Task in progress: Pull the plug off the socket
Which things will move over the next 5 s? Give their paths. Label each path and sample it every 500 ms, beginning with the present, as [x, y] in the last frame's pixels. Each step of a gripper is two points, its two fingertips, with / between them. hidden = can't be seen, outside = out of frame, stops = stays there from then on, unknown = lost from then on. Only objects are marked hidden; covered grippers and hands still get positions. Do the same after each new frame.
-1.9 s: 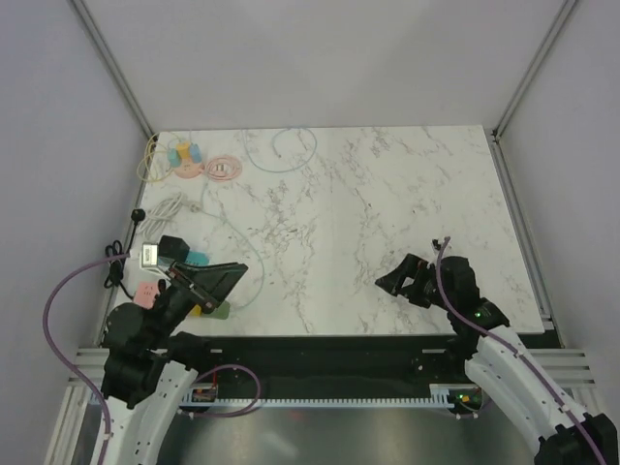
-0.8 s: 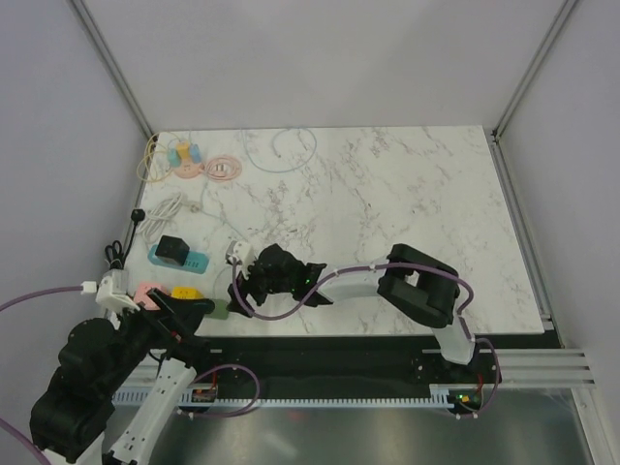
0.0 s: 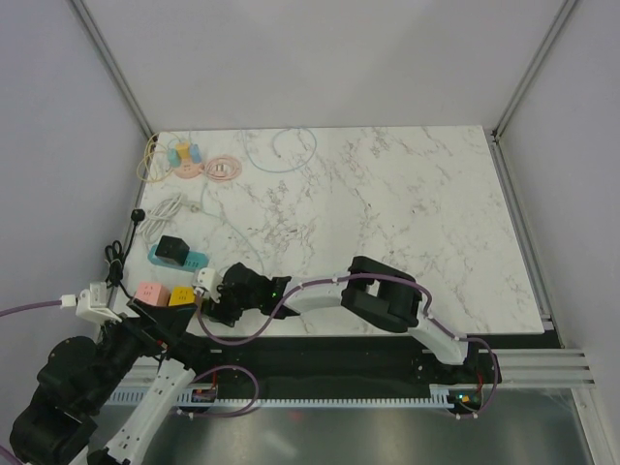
green power strip: [179, 304] [212, 300] [252, 287] [267, 285] stops
yellow cube plug: [182, 299] [216, 295] [259, 278] [275, 275] [273, 276] stops
pink cube plug: [150, 295] [184, 289] [226, 271] [242, 264] stops
teal power strip: [178, 259] [178, 259] [190, 237] [195, 229] stops
black cube plug: [172, 250] [172, 250] [184, 228] [189, 220] stops
robot's left gripper: [173, 311]/[194, 302] [177, 310]/[198, 301] [206, 294]/[226, 285] [237, 282]/[255, 274] [249, 269]/[255, 265] [244, 261]/[249, 258] stops
robot's right gripper: [212, 319]/[216, 301] [236, 316]/[240, 298] [293, 292]/[299, 275] [298, 299]/[303, 283] [303, 302]/[312, 282] [303, 299]/[321, 276] [262, 293]/[279, 267] [253, 288]/[268, 262] [270, 289]/[286, 264] [269, 290]/[282, 270] [270, 289]/[284, 271]

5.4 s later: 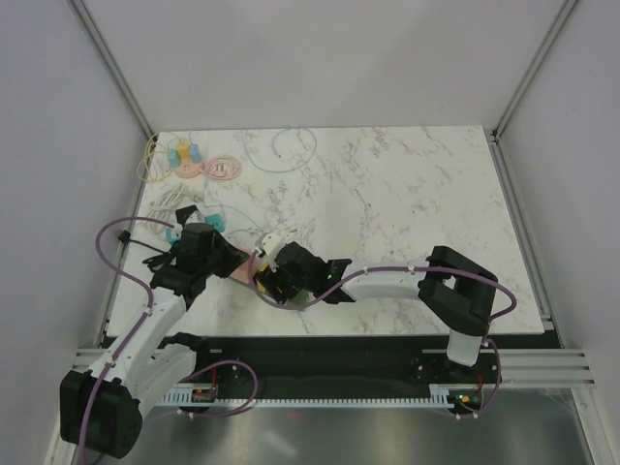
green power strip: [267, 284] [266, 285] [266, 280] [264, 279] [263, 280] [263, 282] [263, 282] [258, 279] [256, 276] stops
yellow cube plug: [270, 279] [268, 280] [272, 273] [273, 268] [273, 268] [273, 270] [272, 271] [266, 268] [264, 266] [266, 265] [267, 261]
pink cube plug: [242, 266] [243, 268] [245, 258] [246, 253] [246, 253] [246, 253] [247, 254] [242, 251] stops
robot's left gripper: [247, 257]/[247, 257] [247, 258]/[247, 258] [235, 273]/[249, 260] [242, 293]/[252, 281] [245, 292]/[255, 278] [247, 286]/[255, 271] [251, 280]/[255, 273] [245, 276]/[249, 269] stops
robot's right gripper: [268, 291]/[282, 273] [269, 290]/[283, 272] [269, 284]/[284, 269] [267, 278]/[282, 268] [268, 280]/[282, 271] [267, 280]/[282, 271] [267, 279]/[281, 271] [260, 274]/[276, 265] [261, 272]/[276, 265] [261, 273]/[277, 262] [262, 267]/[277, 259]

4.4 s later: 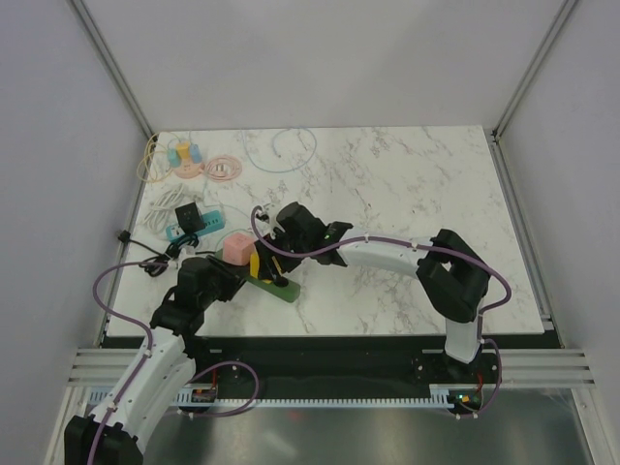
green power strip: [258, 275] [258, 273] [259, 268] [263, 258] [264, 266] [262, 271] [261, 276] [259, 278] [255, 280] [253, 286] [253, 292]
yellow cube plug: [265, 265] [266, 261] [268, 255] [271, 244] [274, 252] [274, 259] [272, 262] [270, 267] [268, 260] [304, 243] [357, 232]
pink cube plug: [238, 249] [239, 248] [240, 244] [245, 233] [247, 240] [246, 246] [244, 248] [245, 249] [244, 249] [245, 255] [248, 261]
robot's right gripper: [261, 274]/[277, 262] [263, 264]/[278, 258] [262, 262]/[278, 253] [268, 257]/[283, 251] [269, 260]/[283, 253] [267, 268]/[281, 260] [266, 271]/[280, 264] [263, 276]/[278, 270] [260, 271]/[276, 264] [268, 236]/[284, 232] [362, 237]/[383, 235]

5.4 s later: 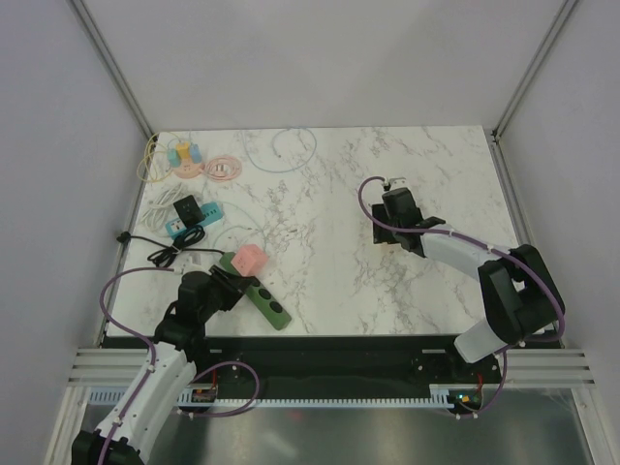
green power strip: [255, 291] [256, 291] [257, 289] [257, 289] [257, 289] [259, 290] [262, 295] [266, 298] [268, 296] [269, 293] [268, 288]
yellow cube plug: [387, 230] [390, 219] [392, 211] stops
robot's left gripper: [248, 285]/[252, 280] [249, 286]/[253, 281] [250, 284]/[254, 279] [250, 285]/[254, 279] [250, 284]/[254, 279] [252, 289]/[257, 283] [255, 289]/[259, 283] [257, 300]/[261, 294] [259, 291]/[263, 285] [259, 294]/[263, 289] [258, 305]/[268, 293]
robot's right gripper: [377, 233]/[399, 231] [368, 226]/[400, 223] [292, 258]/[314, 248] [249, 269]/[269, 258] [245, 270]/[263, 260] [244, 271]/[258, 264] [248, 266]/[261, 262] [252, 277]/[267, 269] [260, 264]/[273, 262] [257, 269]/[272, 263] [255, 265]/[271, 259]

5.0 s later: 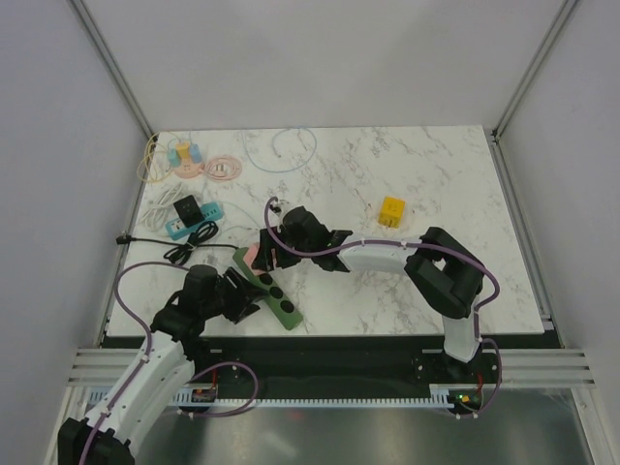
green power strip: [267, 288] [263, 286] [260, 286] [257, 290] [253, 297] stops
yellow cube plug: [391, 211] [391, 211] [391, 211] [391, 211] [391, 212] [394, 211] [401, 205] stops
pink cube plug: [260, 257] [257, 255] [259, 250] [279, 234] [324, 209] [355, 205] [361, 205] stops
robot's left gripper: [258, 306]/[268, 293] [262, 303]/[273, 290] [267, 296]/[272, 290] [260, 301]/[265, 295] [259, 300]/[264, 294] [257, 306]/[262, 299] [257, 305]/[262, 298] [250, 308]/[265, 287] [216, 289]/[233, 266] [247, 260]/[261, 248] [235, 269]/[258, 252]
robot's right gripper: [255, 264]/[272, 259] [251, 261]/[268, 257] [254, 262]/[270, 260] [272, 233]/[283, 237] [333, 211]/[351, 211] [348, 210]/[366, 209] [351, 195]/[376, 194] [327, 201]/[352, 194] [289, 295]/[306, 280] [302, 304]/[320, 289] [306, 308]/[323, 291]

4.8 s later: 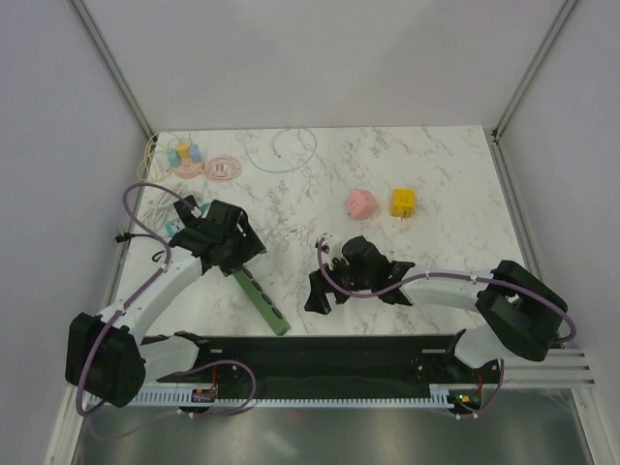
green power strip: [257, 295] [251, 298] [244, 300] [214, 305] [215, 320] stops
teal power strip: [194, 220] [194, 220] [194, 220] [194, 220] [194, 220] [194, 220] [195, 221] [194, 221] [212, 235] [226, 249] [233, 262]
black cube plug: [189, 210] [189, 210] [189, 210] [189, 210] [189, 210] [189, 210] [190, 212] [189, 212] [205, 228] [218, 243] [224, 256]
robot's left gripper: [243, 265]/[263, 250] [235, 281]/[255, 264] [220, 286]/[226, 278] [183, 297]/[187, 287] [167, 289]/[182, 257] [178, 222]/[197, 194] [175, 209]/[201, 194] [174, 214]/[196, 201] [189, 229]/[208, 218] [213, 241]/[232, 232] [215, 256]/[234, 247]
robot's right gripper: [306, 307]/[323, 290] [308, 310]/[325, 294] [311, 312]/[327, 296] [311, 315]/[327, 299] [310, 316]/[325, 301] [314, 318]/[330, 302] [322, 309]/[341, 293] [321, 303]/[340, 288] [301, 282]/[321, 271] [273, 269]/[290, 266] [254, 259]/[265, 260]

